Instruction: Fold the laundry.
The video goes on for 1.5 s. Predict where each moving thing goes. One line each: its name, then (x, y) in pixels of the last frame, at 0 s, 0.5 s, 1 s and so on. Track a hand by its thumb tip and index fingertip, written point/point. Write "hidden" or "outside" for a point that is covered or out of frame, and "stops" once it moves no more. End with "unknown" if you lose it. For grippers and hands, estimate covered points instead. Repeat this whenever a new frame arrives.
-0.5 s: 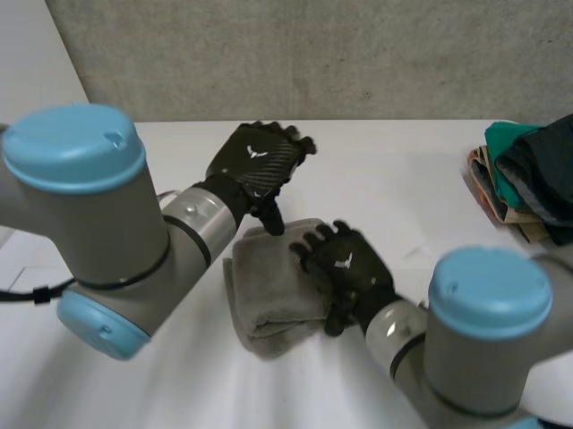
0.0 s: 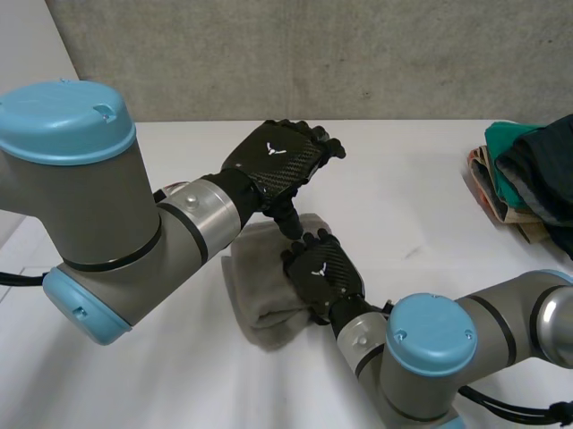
folded gray towel: (280, 281) (418, 172) (555, 63) (551, 116)
left robot hand: (295, 236)/(342, 155) (289, 217)/(335, 131) (283, 198)/(329, 107) (291, 214)/(337, 123)

